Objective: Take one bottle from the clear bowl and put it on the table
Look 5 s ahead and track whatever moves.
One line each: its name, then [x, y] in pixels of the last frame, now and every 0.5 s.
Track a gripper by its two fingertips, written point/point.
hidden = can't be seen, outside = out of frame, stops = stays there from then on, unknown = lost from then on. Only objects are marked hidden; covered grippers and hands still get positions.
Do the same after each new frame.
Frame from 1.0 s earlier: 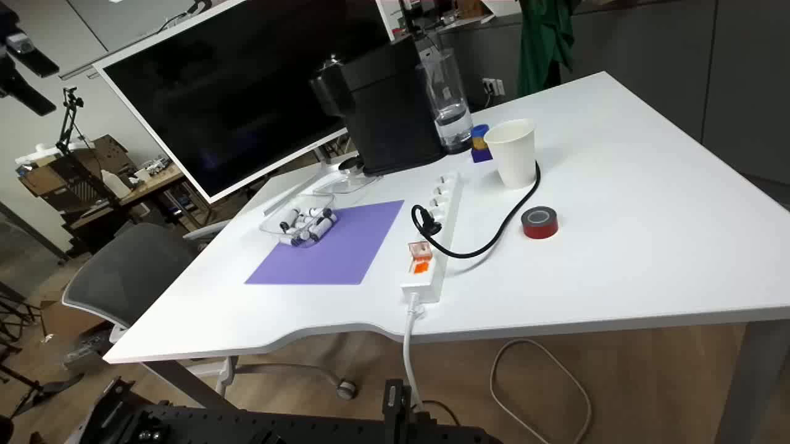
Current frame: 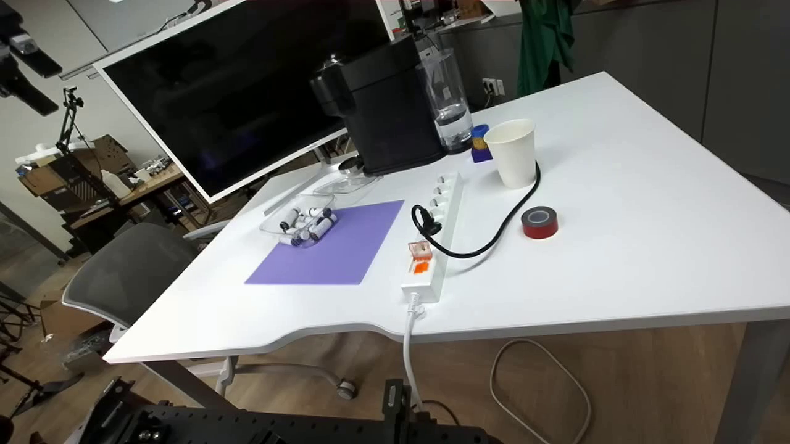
robot gripper: [52, 111]/[58, 70] [126, 140]/[148, 107] [200, 169]/[237, 144] [226, 184]/[263, 164] [245, 197]/[278, 181] [264, 210]/[294, 199] [263, 215]/[293, 206] [270, 219]/[299, 211] [278, 226]/[306, 218] [287, 227]/[305, 221] [290, 218]/[299, 212]

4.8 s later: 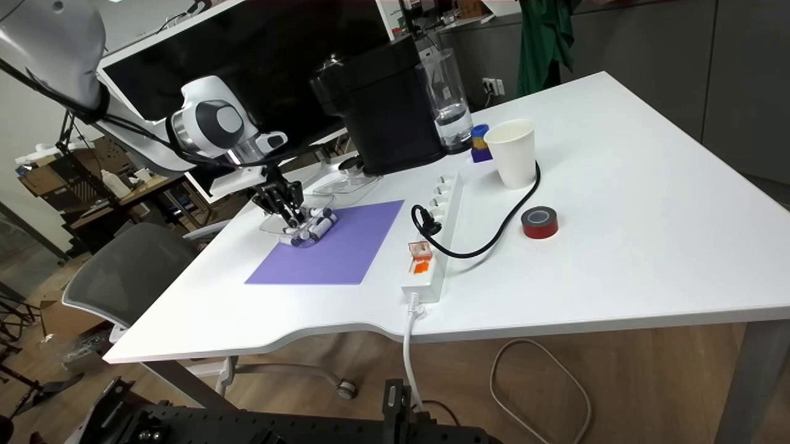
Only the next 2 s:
small white bottle with dark cap: [295, 217] [287, 197] [297, 207] [321, 225] [346, 248]
robot gripper: [294, 226]/[304, 221] [283, 206]/[293, 200] [293, 215]/[303, 209] [316, 234]/[326, 229] [319, 245]/[335, 243]

